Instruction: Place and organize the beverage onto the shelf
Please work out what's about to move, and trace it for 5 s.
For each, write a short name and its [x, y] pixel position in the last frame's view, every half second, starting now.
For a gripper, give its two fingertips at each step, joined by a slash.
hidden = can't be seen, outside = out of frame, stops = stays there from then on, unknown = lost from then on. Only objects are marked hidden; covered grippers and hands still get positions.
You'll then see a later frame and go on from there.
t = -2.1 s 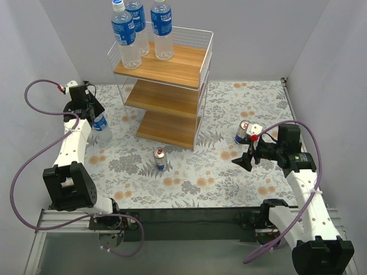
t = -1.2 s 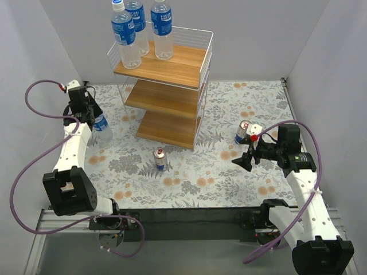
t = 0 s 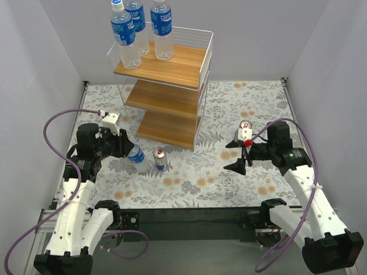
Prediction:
clear bottle with blue label: [137, 156] [143, 166] [151, 169] [170, 172] [191, 173] [204, 169] [209, 167] [218, 166] [229, 152] [229, 148] [227, 149]
robot's left gripper: [127, 142]/[133, 144] [135, 149]/[140, 153] [143, 153]/[147, 157] [168, 155]/[171, 161] [193, 152]/[196, 157] [206, 150]/[210, 156] [208, 146]/[212, 152] [198, 132]/[209, 146] [208, 147]/[218, 162] [223, 143]/[233, 158] [228, 148]/[233, 155]
robot's right gripper: [223, 167]/[225, 147] [220, 169]/[220, 149] [212, 176]/[209, 155] [202, 176]/[200, 155] [202, 179]/[203, 161] [199, 172]/[203, 155] [200, 167]/[203, 154] [212, 167]/[217, 156] [223, 149]/[230, 141] [222, 146]/[229, 138] [221, 145]/[228, 138]

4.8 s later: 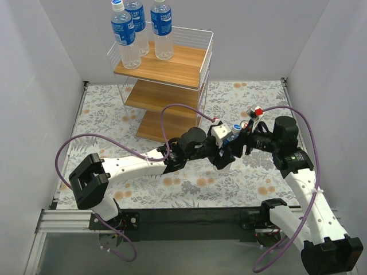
clear bottle with blue label: [228, 148] [225, 151] [206, 140] [192, 103] [179, 67] [164, 50] [154, 39] stops
robot's left gripper: [226, 145]/[235, 158] [223, 149]/[230, 158] [206, 152]/[212, 162] [192, 121]/[202, 132] [176, 66]/[191, 73] [154, 44]/[169, 47] [149, 39]/[163, 42] [145, 37]/[167, 41] [140, 28]/[165, 32] [120, 62]/[144, 67] [143, 125]/[160, 129]
robot's right gripper: [221, 146]/[228, 138] [220, 146]/[228, 137] [224, 143]/[234, 128] [236, 126]/[254, 117] [243, 123]/[262, 116] [243, 126]/[261, 119] [244, 126]/[263, 120] [243, 127]/[261, 120] [240, 130]/[257, 120] [239, 130]/[254, 119] [242, 127]/[257, 119]

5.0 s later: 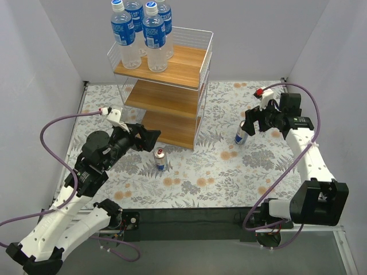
blue and silver drink can: [243, 132] [243, 132] [243, 132] [240, 139] [228, 160] [223, 166] [221, 166] [221, 163] [219, 165] [209, 166] [195, 157]
robot's left gripper: [144, 125]/[160, 130] [149, 128]/[164, 134] [156, 131]/[170, 137] [179, 143]/[190, 156] [200, 159]/[209, 177] [212, 159]/[220, 179] [215, 156]/[225, 175] [221, 156]/[228, 169] [219, 157]/[226, 168] [206, 161]/[214, 171] [194, 149]/[204, 159]
robot's right gripper: [242, 127]/[257, 119] [238, 129]/[251, 122] [238, 130]/[248, 125] [239, 134]/[246, 127] [228, 163]/[231, 152] [225, 167]/[227, 156] [222, 166]/[225, 155] [220, 164]/[222, 154] [219, 164]/[221, 153] [218, 164]/[221, 150] [226, 153]/[236, 141]

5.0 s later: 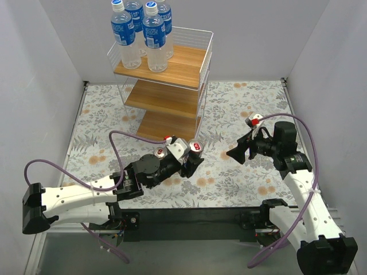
blue and silver drink can: [194, 156] [184, 105] [190, 66] [192, 49] [192, 43] stops
robot's left gripper: [194, 147]/[204, 157] [185, 95]/[199, 104] [185, 58]/[201, 64] [184, 42]/[200, 46] [186, 35]/[201, 38] [186, 34]/[202, 38] [183, 27]/[206, 32] [179, 15]/[203, 20] [166, 38]/[188, 50] [150, 102]/[167, 119] [133, 126]/[151, 134]
robot's right gripper: [226, 152]/[237, 141] [230, 148]/[242, 139] [230, 149]/[242, 139] [231, 149]/[242, 140] [231, 147]/[244, 138] [232, 147]/[245, 138] [232, 148]/[244, 139] [231, 149]/[242, 140] [229, 157]/[236, 142] [212, 170]/[210, 151] [180, 169]/[179, 149]

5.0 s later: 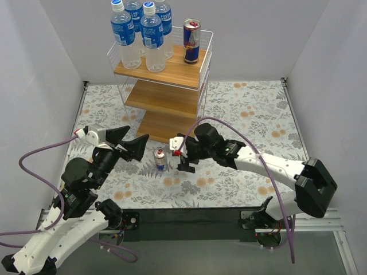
blue and silver drink can: [161, 159] [161, 159] [161, 159] [170, 165] [198, 165] [217, 163] [216, 164] [213, 159] [209, 159] [194, 149] [180, 114]
robot's left gripper: [130, 126]/[149, 133] [123, 126]/[143, 132] [120, 128]/[139, 133] [128, 130]/[147, 139] [169, 137]/[182, 152] [202, 154]/[209, 172] [212, 145]/[221, 162] [216, 148]/[222, 160] [212, 150]/[217, 161] [195, 150]/[201, 161] [181, 107]/[192, 117]
robot's right gripper: [177, 168]/[177, 148] [161, 162]/[164, 144] [154, 159]/[156, 148] [163, 166]/[164, 155] [195, 164]/[198, 152] [214, 154]/[221, 147] [213, 154]/[221, 148] [212, 149]/[220, 143] [211, 148]/[221, 141] [221, 141]/[234, 131] [230, 142]/[245, 135]

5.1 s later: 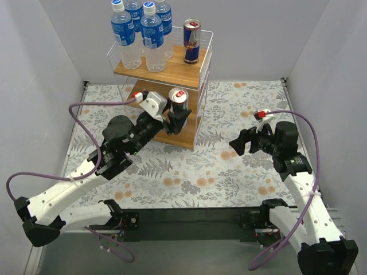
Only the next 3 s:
blue and silver drink can: [179, 107] [180, 75] [182, 66] [184, 57] stops
robot's left gripper: [179, 99]/[191, 109] [180, 58]/[194, 66] [183, 49]/[197, 54] [179, 46]/[196, 52] [178, 37]/[199, 44] [163, 35]/[186, 44] [135, 96]/[156, 99]
robot's right gripper: [230, 142]/[245, 135] [231, 142]/[247, 135] [233, 142]/[248, 136] [233, 143]/[248, 136] [233, 143]/[249, 137] [234, 143]/[250, 136] [249, 133]/[269, 131]

